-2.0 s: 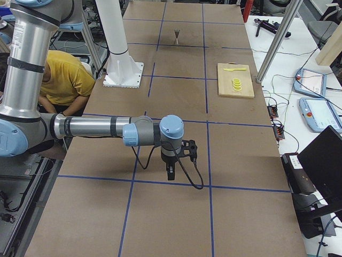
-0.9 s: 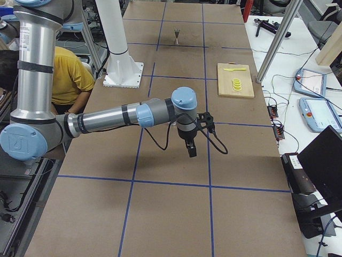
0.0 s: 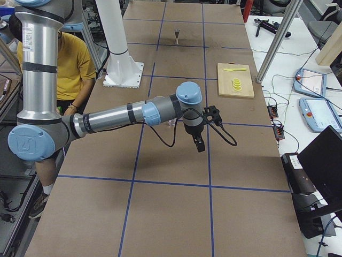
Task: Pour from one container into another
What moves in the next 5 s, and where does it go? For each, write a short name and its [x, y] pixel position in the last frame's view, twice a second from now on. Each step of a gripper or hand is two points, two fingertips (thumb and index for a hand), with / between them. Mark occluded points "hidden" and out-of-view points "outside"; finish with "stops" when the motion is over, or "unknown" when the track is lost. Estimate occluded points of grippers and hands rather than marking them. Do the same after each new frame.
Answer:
hand on the right: [64, 114]/[63, 118] [59, 112]/[58, 116] [61, 112]/[59, 116] [64, 112]/[61, 117] [63, 112]/[61, 117] [63, 112]/[61, 117] [62, 111]/[60, 117] [62, 111]/[60, 116] [62, 111]/[60, 116] [59, 110]/[59, 116] [57, 109]/[59, 115]
robot's left gripper: outside outside/[203, 3] [206, 12]/[202, 16] [198, 15]/[196, 21] [189, 23]/[186, 29] [183, 29]/[180, 34] [181, 32]/[178, 37] [179, 35]/[177, 39] stops

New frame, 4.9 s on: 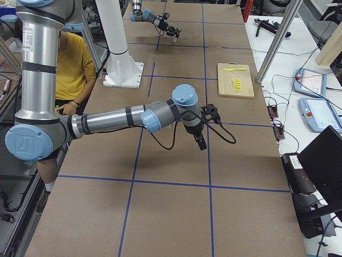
metal jigger: [177, 35] [175, 36] [175, 38] [176, 41] [178, 45] [181, 50] [182, 54] stops
hand on the right: [57, 109]/[59, 115] [59, 111]/[60, 116] [60, 112]/[60, 117] [58, 111]/[59, 116] [60, 111]/[60, 116] [62, 111]/[62, 116] [64, 111]/[64, 116] outside outside outside [61, 111]/[63, 116]
robot's left gripper: [179, 37]/[178, 38] [179, 36]/[178, 37] [176, 41]/[174, 42] [179, 45]/[177, 46] [185, 54]/[182, 54] [184, 58]/[181, 59] stops
robot's right gripper: [196, 133]/[203, 148] [196, 133]/[203, 148] [196, 133]/[203, 148] [196, 133]/[203, 149] [197, 131]/[203, 147] [198, 118]/[202, 133] [192, 102]/[192, 116] [184, 99]/[184, 111] [179, 103]/[178, 114] [177, 107]/[177, 117] [176, 112]/[176, 122]

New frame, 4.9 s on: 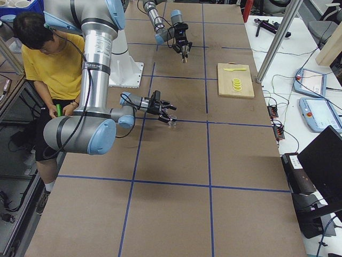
small clear glass cup: [172, 120] [172, 120] [172, 120] [172, 120] [174, 113] [176, 105] [180, 93] [185, 80] [187, 70] [188, 61] [188, 51]
hand on the right: [63, 110]/[64, 116] [56, 112]/[61, 118] [55, 113]/[60, 118] [56, 113]/[60, 119] [56, 114]/[60, 119] [57, 115]/[60, 120] [57, 115]/[60, 121] [57, 115]/[60, 121] [57, 115]/[60, 122] stops
robot's right gripper: [176, 111]/[176, 121] [176, 114]/[176, 124] [175, 116]/[175, 125] [177, 119]/[177, 125] [177, 115]/[177, 120] [180, 103]/[181, 108] [188, 95]/[189, 99] [189, 79]/[191, 83] [191, 61]/[194, 63] [192, 52]/[194, 53] [191, 51]/[194, 50]

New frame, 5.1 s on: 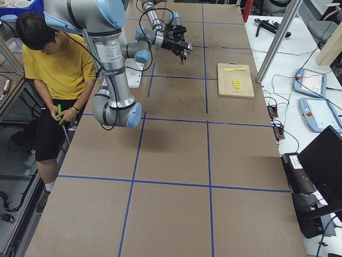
hand on the right: [58, 116]/[59, 124] [57, 116]/[59, 124] [57, 116]/[59, 124] [57, 116]/[59, 124] [57, 116]/[58, 124] [59, 119]/[59, 125] [60, 122]/[60, 126] [62, 123]/[62, 127] [60, 121]/[62, 127] [54, 117]/[61, 125] [48, 113]/[59, 124]
robot's right gripper: [191, 51]/[193, 50] [188, 52]/[191, 50] [188, 52]/[190, 49] [188, 52]/[190, 48] [188, 52]/[191, 48] [188, 52]/[191, 47] [188, 52]/[191, 47] [187, 52]/[190, 47] [187, 52]/[189, 46] [188, 49]/[190, 43] [188, 49]/[190, 43]

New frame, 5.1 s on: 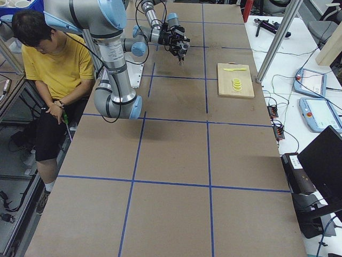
metal jigger: [181, 57] [181, 57] [181, 57] [181, 56] [181, 53] [182, 46] [184, 36] [185, 26] [186, 18] [183, 20] [180, 24]
small clear glass cup: [185, 46] [185, 42] [185, 42] [184, 44] [184, 48] [185, 53] [185, 58] [185, 62] stops
green-handled rod tool: [67, 124] [68, 123] [65, 124] [62, 126] [61, 127] [61, 127] [62, 126] [62, 126] [62, 125] stops
hand on the left: [53, 109]/[56, 117] [50, 108]/[53, 116] [51, 110]/[54, 118] [54, 112]/[55, 122] [54, 114]/[55, 123] [54, 102]/[55, 109] [53, 75]/[55, 76] [53, 52]/[55, 48] stops
hand on the right: [46, 111]/[59, 123] [44, 107]/[55, 120] [49, 113]/[56, 123] [56, 120]/[57, 126] [57, 123]/[57, 127] [56, 122]/[56, 126] stops
robot's left gripper: [183, 61]/[180, 62] [183, 61]/[180, 62] [183, 61]/[180, 61] [183, 61]/[180, 61] [183, 59]/[180, 59] [185, 50]/[182, 51] [187, 40]/[185, 40] [188, 28]/[186, 29] [189, 20]/[187, 21] [186, 22]/[185, 23] [181, 26]/[180, 27]
robot's right gripper: [188, 48]/[190, 42] [188, 45]/[190, 39] [187, 42]/[190, 37] [186, 44]/[189, 41] [186, 48]/[189, 48] [187, 57]/[190, 58] [189, 61]/[191, 63] stops

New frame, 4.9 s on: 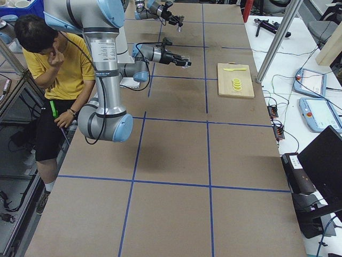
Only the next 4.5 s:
metal jigger: [180, 24] [178, 24] [177, 26] [177, 28] [177, 29] [180, 31] [182, 32] [182, 34] [183, 35] [183, 37]
hand on the left: [52, 54]/[55, 46] [51, 54]/[54, 46] [51, 54]/[55, 46] [53, 53]/[58, 45] [55, 51]/[62, 45] [48, 85]/[49, 85] [44, 111]/[41, 115] [48, 115]/[46, 119] [52, 118]/[52, 123] [53, 120]/[54, 124]
robot's left gripper: [182, 26]/[181, 27] [179, 27]/[178, 28] [179, 27]/[178, 28] [179, 29]/[178, 30] [179, 31]/[179, 32] [182, 32]/[181, 33] [184, 34]/[183, 35] [184, 36]/[184, 37] stops

